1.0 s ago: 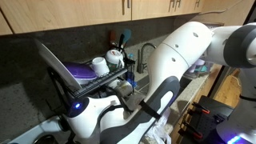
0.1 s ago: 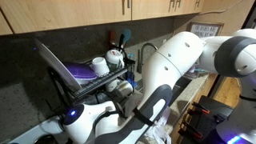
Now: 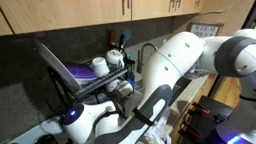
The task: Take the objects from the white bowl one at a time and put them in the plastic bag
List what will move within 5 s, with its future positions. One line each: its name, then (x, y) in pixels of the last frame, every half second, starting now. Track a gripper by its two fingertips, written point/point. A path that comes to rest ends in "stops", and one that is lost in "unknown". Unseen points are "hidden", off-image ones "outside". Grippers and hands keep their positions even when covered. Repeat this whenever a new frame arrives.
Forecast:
small white crumpled wrapper: hidden hidden hidden hidden (143, 138) (157, 135) (165, 132) (163, 129) (156, 127) (148, 124) (142, 120)
gripper: outside outside outside outside (142, 133)/(142, 133) (163, 129)/(163, 130) (175, 131)/(175, 131) (171, 129)/(170, 129) (163, 128)/(162, 128) (153, 123)/(153, 123) (145, 119)/(145, 119)

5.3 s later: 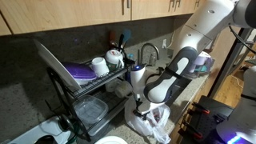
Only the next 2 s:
gripper: (145, 118)/(144, 119) (147, 118)/(147, 118) (151, 121)/(147, 124) (152, 116)/(141, 123) (152, 115)/(141, 124)

